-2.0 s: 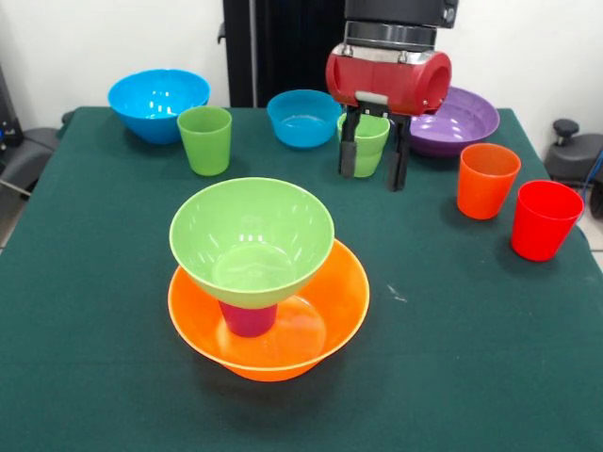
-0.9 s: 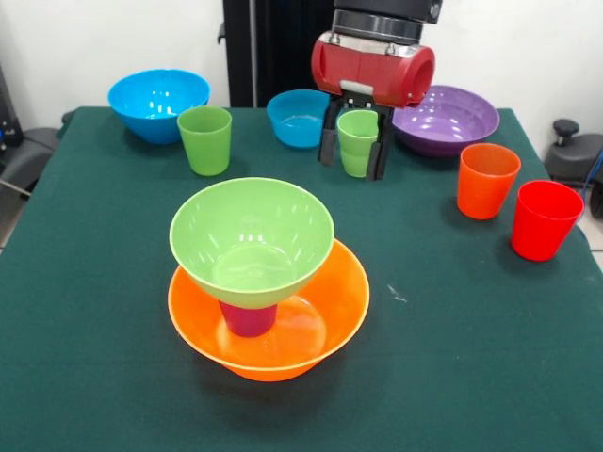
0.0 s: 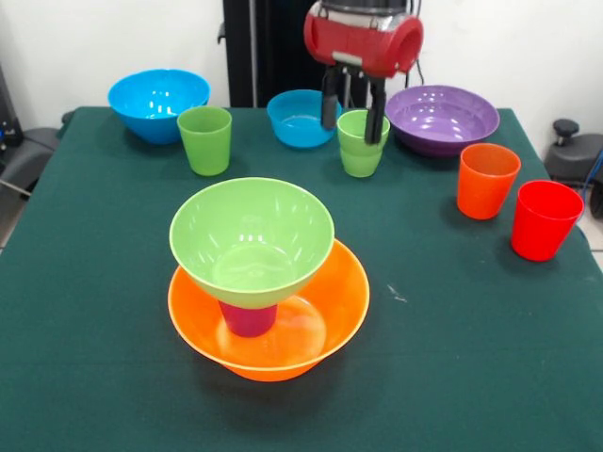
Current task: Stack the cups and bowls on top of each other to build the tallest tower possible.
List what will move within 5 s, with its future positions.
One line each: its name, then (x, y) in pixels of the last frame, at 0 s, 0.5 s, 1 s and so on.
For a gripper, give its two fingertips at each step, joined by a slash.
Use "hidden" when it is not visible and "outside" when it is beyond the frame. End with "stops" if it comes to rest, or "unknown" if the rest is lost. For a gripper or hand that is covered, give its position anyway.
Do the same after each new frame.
gripper: (368, 144)/(336, 132) (384, 104)/(351, 94) (364, 110)/(328, 100) (360, 122)/(322, 114) (373, 124)/(334, 117) (407, 137)/(368, 131) (407, 140)/(370, 135) (395, 134)/(360, 128) (399, 138)/(365, 132) (412, 149)/(379, 144) (396, 163)/(365, 157)

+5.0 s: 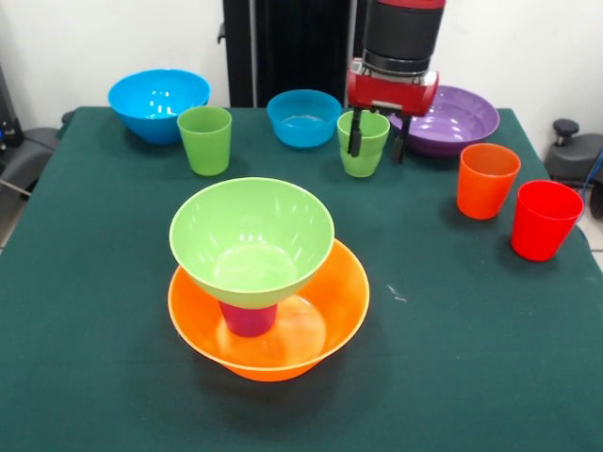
gripper: (394, 163)/(362, 157) (402, 143)/(369, 137) (442, 114)/(407, 109) (450, 121)/(417, 116) (454, 128)/(423, 125) (460, 108)/(431, 105) (434, 92)/(406, 88) (403, 100)/(376, 95) (391, 105)/(366, 100) (384, 107)/(359, 101) (379, 112)/(355, 106)

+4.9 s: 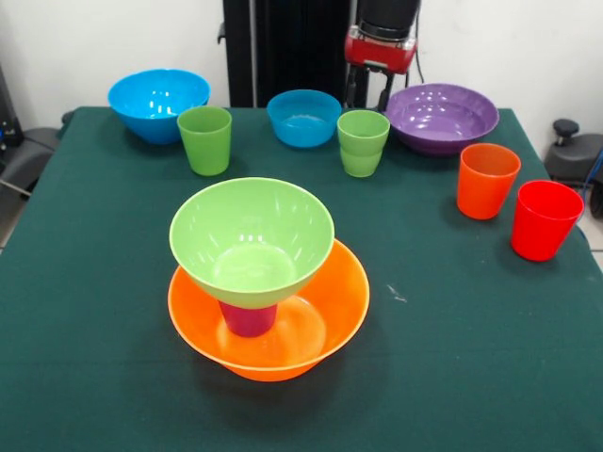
gripper: (381, 110)/(357, 104) (376, 114)/(352, 108) (374, 115)/(350, 109) (372, 117)/(346, 111) (375, 117)/(349, 111) (381, 116)/(354, 111) (385, 116)/(358, 111) (397, 115)/(370, 110) (413, 114)/(386, 110) (398, 118)/(372, 113) (392, 126)/(366, 121)

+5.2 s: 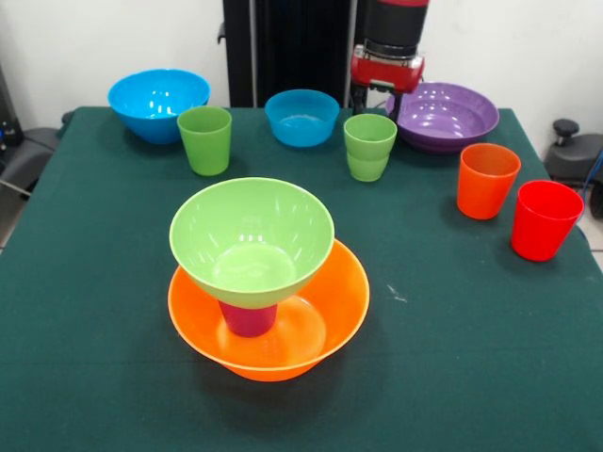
light green ridged cup: (369, 146) (369, 146) (370, 147) (369, 146) (367, 146) (367, 146) (367, 145) (367, 144) (368, 146) (349, 143) (347, 143)
gripper: (390, 131)/(365, 126) (388, 137)/(363, 131) (394, 129)/(368, 123) (406, 112)/(377, 108) (414, 111)/(384, 108) (411, 117)/(382, 113) (406, 125)/(379, 121) (403, 132)/(377, 127) (396, 142)/(375, 138) (376, 146)/(376, 146) (373, 146)/(373, 146)

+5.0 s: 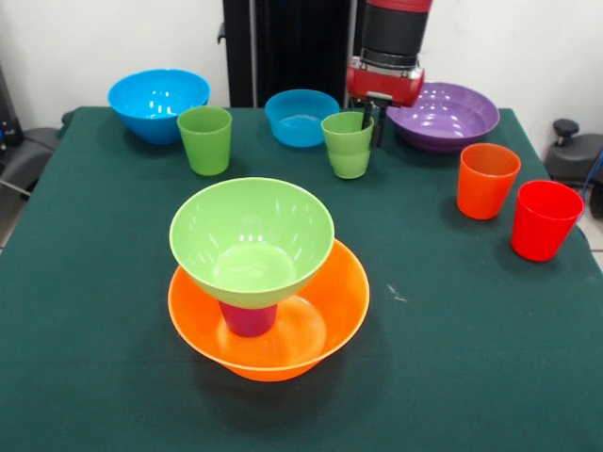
light green ridged cup: (348, 144) (340, 137) (315, 127) (298, 125) (305, 113) (312, 79) (317, 61) (312, 72) (304, 110) (289, 140) (267, 147)
gripper: (374, 146)/(374, 146) (371, 143)/(371, 143) (344, 130)/(344, 130) (323, 131)/(323, 131) (329, 125)/(329, 125) (337, 94)/(337, 94) (343, 60)/(343, 60) (344, 64)/(344, 64) (331, 110)/(331, 110) (321, 147)/(321, 147) (302, 154)/(302, 154)

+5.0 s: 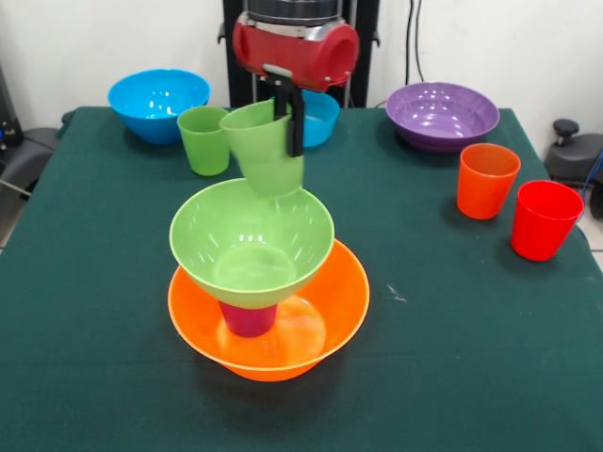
light green ridged cup: (265, 148) (216, 145) (212, 143) (244, 102) (215, 85) (185, 94) (174, 113) (197, 133) (215, 144) stops
gripper: (290, 154)/(290, 154) (235, 152)/(235, 152) (230, 152)/(230, 152) (271, 110)/(271, 110) (233, 91)/(233, 91) (209, 99)/(209, 99) (198, 121)/(198, 121) (224, 147)/(224, 147) (250, 159)/(250, 159) (248, 159)/(248, 159) (248, 164)/(248, 164)

